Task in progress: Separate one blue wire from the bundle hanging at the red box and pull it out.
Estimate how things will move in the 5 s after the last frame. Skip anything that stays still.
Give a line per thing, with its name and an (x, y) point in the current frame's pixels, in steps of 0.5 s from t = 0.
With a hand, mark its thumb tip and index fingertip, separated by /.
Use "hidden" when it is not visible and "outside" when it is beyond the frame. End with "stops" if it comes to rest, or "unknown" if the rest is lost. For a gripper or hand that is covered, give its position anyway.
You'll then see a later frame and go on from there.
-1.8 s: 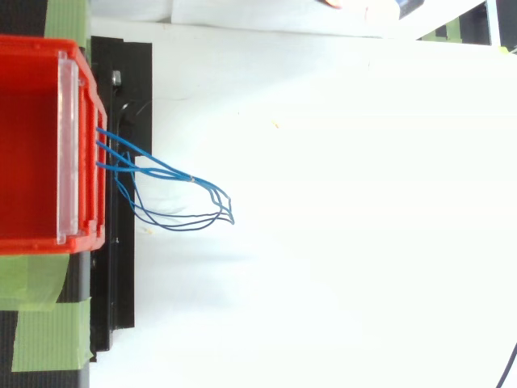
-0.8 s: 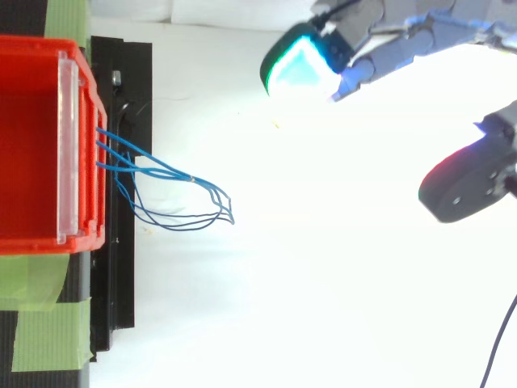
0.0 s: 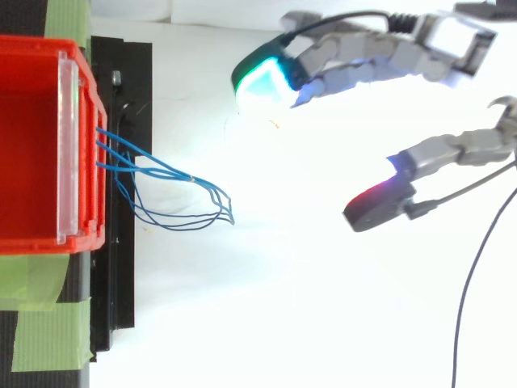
blue wire: (173, 175) (173, 175) (173, 175) (173, 175) (173, 175) (173, 175) (173, 175) (173, 175) (177, 176) (184, 178) (186, 179)
blue wire: (165, 185) (165, 185) (165, 185) (165, 185) (165, 185) (165, 185) (165, 185) (165, 185) (169, 186) (176, 187) (178, 188)
blue wire: (167, 192) (167, 192) (167, 192) (167, 192) (167, 192) (167, 192) (167, 192) (167, 192) (170, 194) (175, 198) (177, 199)
robot hand: (343, 202)/(248, 106) (292, 218)/(202, 130) (263, 230)/(172, 143) (244, 241)/(153, 150) (229, 247)/(143, 153) (219, 251)/(134, 154) (212, 239)/(133, 154) (207, 230)/(137, 161) (205, 226)/(154, 180) (205, 223)/(171, 195) (206, 224)/(177, 201)

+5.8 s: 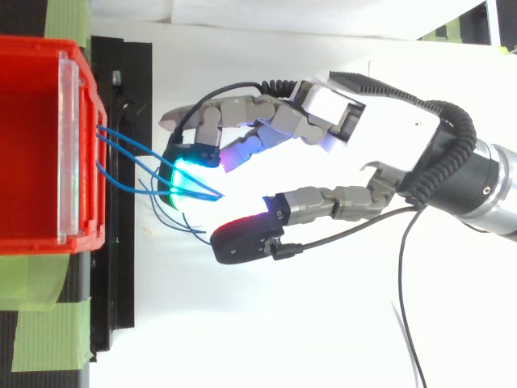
blue wire: (191, 179) (193, 179) (188, 177) (182, 174) (181, 175) (182, 176) (183, 178) (187, 186) (191, 195) (200, 185) (209, 175)
blue wire: (183, 189) (185, 186) (181, 183) (176, 179) (174, 179) (175, 181) (176, 183) (181, 193) (185, 202) (194, 192) (203, 181)
blue wire: (182, 201) (184, 200) (180, 197) (174, 195) (173, 195) (174, 197) (176, 200) (180, 207) (183, 215) (193, 205) (202, 194)
robot hand: (208, 226)/(187, 210) (206, 226)/(191, 212) (206, 223)/(186, 205) (205, 219)/(178, 196) (201, 219)/(177, 198) (200, 206)/(175, 199) (196, 205)/(173, 200) (199, 208)/(177, 216) (202, 212)/(180, 232) (213, 200)/(191, 216) (223, 189)/(202, 201)

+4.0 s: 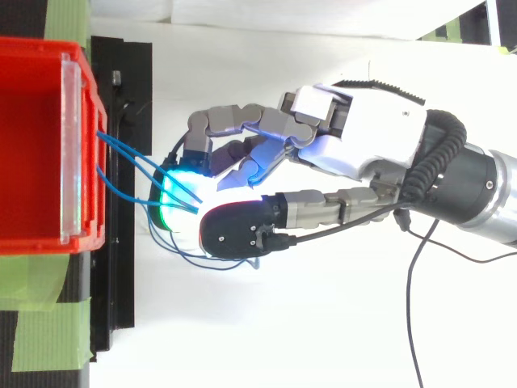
blue wire: (191, 195) (200, 185) (209, 175) (219, 165) (242, 139) (249, 136) (254, 143) (254, 144) (254, 145) stops
blue wire: (185, 202) (194, 192) (203, 181) (212, 171) (231, 144) (238, 141) (242, 149) (242, 150) (242, 150) stops
blue wire: (183, 215) (193, 205) (202, 194) (211, 183) (233, 162) (241, 158) (246, 165) (246, 166) (246, 167) stops
robot hand: (202, 212)/(180, 232) (213, 200)/(191, 216) (223, 189)/(202, 201) (234, 178)/(213, 185) (265, 156)/(242, 158) (273, 160)/(254, 154) (275, 177)/(258, 159) (275, 193)/(258, 163) (280, 202)/(258, 163) (277, 189)/(259, 166) (274, 184)/(260, 169)

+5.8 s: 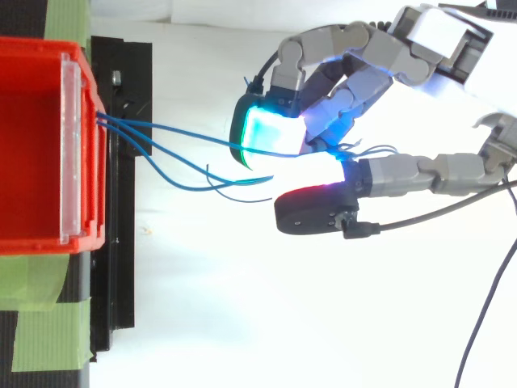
blue wire: (254, 150) (247, 146) (248, 146) (251, 147) (249, 148) (246, 149) (243, 150) (243, 152) (243, 154) (242, 156) (240, 158)
blue wire: (242, 156) (234, 150) (234, 146) (235, 148) (236, 151) (236, 153) (236, 155) (232, 153) (228, 151) stops
blue wire: (246, 173) (241, 170) (241, 169) (243, 169) (241, 171) (240, 173) (239, 175) (235, 179) (232, 183) (215, 186) (180, 190)
robot hand: (274, 185)/(260, 170) (274, 181)/(251, 164) (276, 193)/(246, 161) (281, 204)/(246, 160) (276, 193)/(249, 164) (274, 186)/(251, 165) (272, 179)/(253, 167) (273, 187)/(250, 165) (274, 195)/(248, 164) (275, 199)/(247, 163) (275, 194)/(248, 164)

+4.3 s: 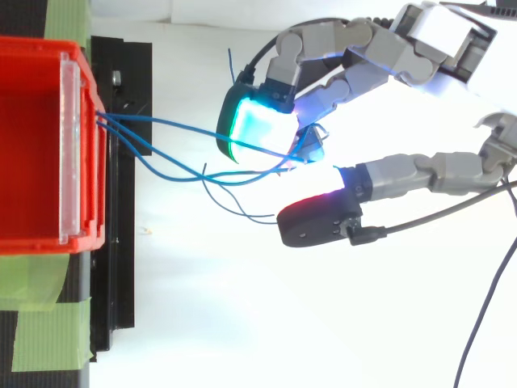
blue wire: (225, 150) (225, 150) (226, 152) (226, 153) (227, 154) (225, 153) (223, 152) (223, 152) (224, 155) (226, 162) (216, 181)
blue wire: (229, 185) (194, 188) (166, 191) stops
robot hand: (275, 200)/(246, 163) (275, 196)/(247, 164) (275, 190)/(249, 165) (272, 182)/(251, 167) (272, 181)/(252, 167) (273, 184)/(251, 167) (274, 186)/(251, 167) (274, 184)/(250, 167) stops

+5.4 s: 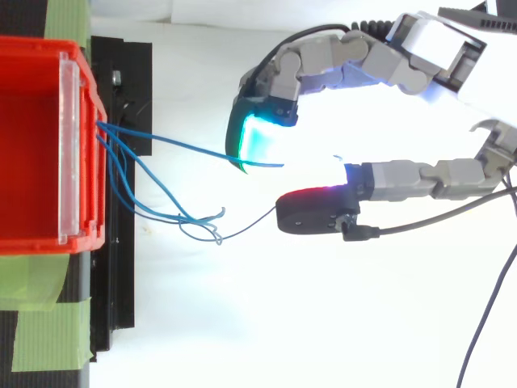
blue wire: (233, 169) (243, 159) (254, 149) (273, 145) (285, 141) stops
blue wire: (158, 185) (168, 172) (178, 159) (192, 149) (207, 147) stops
blue wire: (156, 200) (160, 194) (165, 188) (173, 185) (180, 185) (174, 187) stops
robot hand: (276, 187)/(258, 175) (293, 167)/(279, 160) (311, 146)/(300, 145) (358, 135)/(343, 140) (379, 128)/(361, 135) (375, 129)/(356, 133) stops

